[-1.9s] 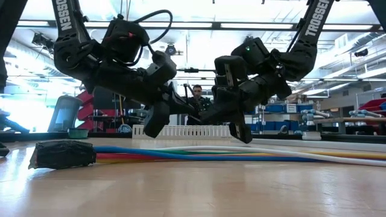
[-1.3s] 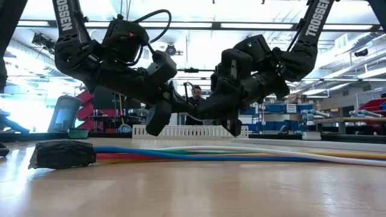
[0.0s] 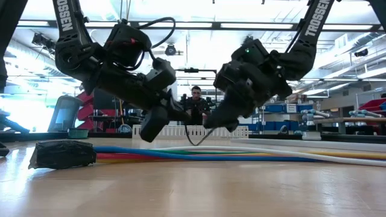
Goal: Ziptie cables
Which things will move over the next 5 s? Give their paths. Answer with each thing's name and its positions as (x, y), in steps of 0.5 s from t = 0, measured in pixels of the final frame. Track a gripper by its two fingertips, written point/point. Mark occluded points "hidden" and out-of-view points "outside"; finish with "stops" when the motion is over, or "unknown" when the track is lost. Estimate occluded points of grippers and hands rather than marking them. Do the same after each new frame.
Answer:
black zip tie: (192, 133) (192, 132) (192, 132) (191, 131) (191, 128) (193, 126) (192, 121) (191, 118) (190, 118) stops
robot's right gripper: (208, 120)/(206, 125) (218, 137)/(214, 134) (211, 131)/(207, 126) (201, 141)/(197, 134) (199, 141)/(199, 140) (202, 138)/(202, 138) (189, 108)/(189, 108) (190, 109)/(190, 109) (190, 106)/(190, 106) (189, 103)/(189, 103) (186, 91)/(186, 91)

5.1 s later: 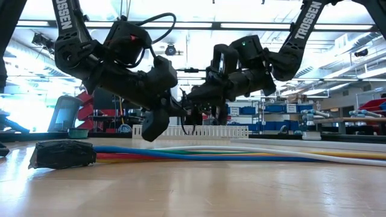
black zip tie: (188, 116) (185, 117) (184, 121) (186, 123) (187, 123) (186, 123) (185, 124) (185, 124) (186, 124) (185, 124) (180, 124)
robot's left gripper: (186, 113)/(186, 113) (190, 117)/(190, 117) (188, 121)/(188, 121) (187, 122)/(187, 122) (187, 123)/(187, 123) (187, 124)/(187, 124) (188, 124)/(188, 124) (189, 123)/(189, 123) (190, 121)/(190, 122) (189, 120)/(190, 124) (185, 110)/(186, 114)
robot's right gripper: (188, 96)/(188, 96) (186, 96)/(186, 96) (189, 105)/(189, 105) (189, 107)/(189, 107) (190, 102)/(190, 107) (189, 93)/(189, 99) (186, 91)/(186, 97) (186, 93)/(186, 95) (186, 95)/(186, 95) (187, 97)/(187, 97) (189, 99)/(189, 99)

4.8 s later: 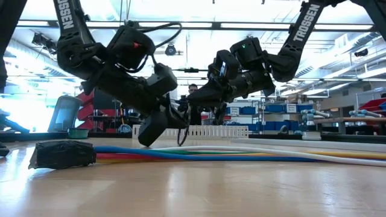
black zip tie: (184, 125) (175, 121) (170, 117) (175, 116) (175, 111) (171, 113) (168, 116) (167, 115) (171, 110) (175, 105) (177, 103)
robot's left gripper: (185, 122)/(185, 126) (175, 97)/(176, 100) (180, 90)/(182, 92) (180, 91)/(182, 94) (180, 91)/(182, 94) (181, 92)/(182, 93) (180, 96)/(181, 97) (178, 99)/(179, 100) stops
robot's right gripper: (188, 97)/(188, 97) (188, 99)/(188, 99) (183, 90)/(183, 90) (182, 88)/(182, 88) (181, 85)/(181, 85) (182, 87)/(182, 87) (185, 96)/(185, 96) (187, 99)/(187, 99) (186, 92)/(186, 94) (183, 93)/(183, 96) (181, 94)/(181, 95)

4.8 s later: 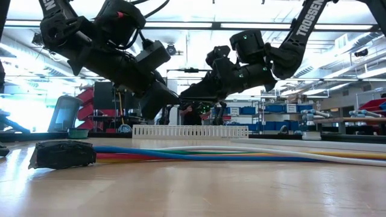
black zip tie: (177, 102) (177, 103) (177, 103) (176, 104) (177, 107) (184, 115) (178, 95) hidden hidden hidden hidden
robot's left gripper: (179, 101)/(179, 102) (180, 102)/(180, 102) (178, 96)/(179, 98) (175, 91)/(178, 97) (172, 77)/(175, 82) (139, 28)/(145, 29) outside (129, 51)/(127, 47) (97, 58)/(94, 53) (105, 64)/(105, 61) (96, 69)/(95, 66)
robot's right gripper: (182, 94)/(182, 95) (181, 96)/(181, 96) (182, 95)/(182, 95) (184, 98)/(184, 98) (187, 103)/(187, 103) (190, 110)/(190, 110) (180, 89)/(180, 89) (168, 72)/(168, 72) (150, 57)/(150, 57) (91, 60)/(91, 60) (109, 96)/(109, 96)

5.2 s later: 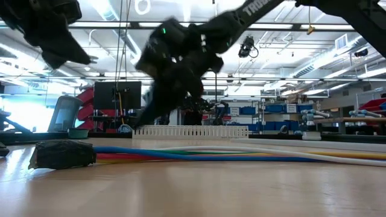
black zip tie: hidden hidden hidden hidden hidden hidden hidden hidden (64, 98) (107, 93) (172, 87)
robot's left gripper: (88, 62)/(88, 60) (37, 70)/(33, 68) (10, 98)/(4, 97) outside outside outside outside outside (34, 77)/(34, 77) (135, 77)/(135, 77) (173, 41)/(173, 41)
robot's right gripper: (135, 127)/(135, 127) (164, 147)/(164, 147) (196, 126)/(196, 126) (210, 122)/(210, 122) (203, 114)/(203, 114) (202, 113)/(202, 113) (201, 112)/(201, 112) (201, 112)/(201, 112) (200, 111)/(200, 111) (215, 113)/(215, 113) (211, 91)/(211, 91)

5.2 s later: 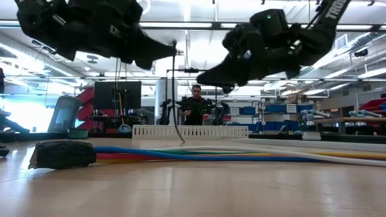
black zip tie: (174, 91) (173, 92) (172, 92) (173, 92) (176, 92) (163, 95) (180, 99) (187, 98) (182, 90) (178, 86) (161, 75)
robot's left gripper: (175, 52)/(175, 52) (174, 49)/(174, 49) (174, 49)/(174, 49) (174, 49)/(174, 49) (174, 49)/(174, 49) (179, 55)/(176, 50) (176, 72)/(174, 66) (168, 78)/(171, 78) (177, 76)/(182, 76) (184, 69)/(190, 71) (182, 67)/(188, 70)
robot's right gripper: (197, 78)/(197, 78) (173, 70)/(171, 73) (173, 63)/(171, 65) (174, 59)/(171, 62) (171, 59)/(170, 59) (170, 64)/(170, 64) (177, 78)/(177, 78) (184, 73)/(184, 73) (182, 60)/(182, 60) (182, 63)/(182, 63) (184, 67)/(184, 67)

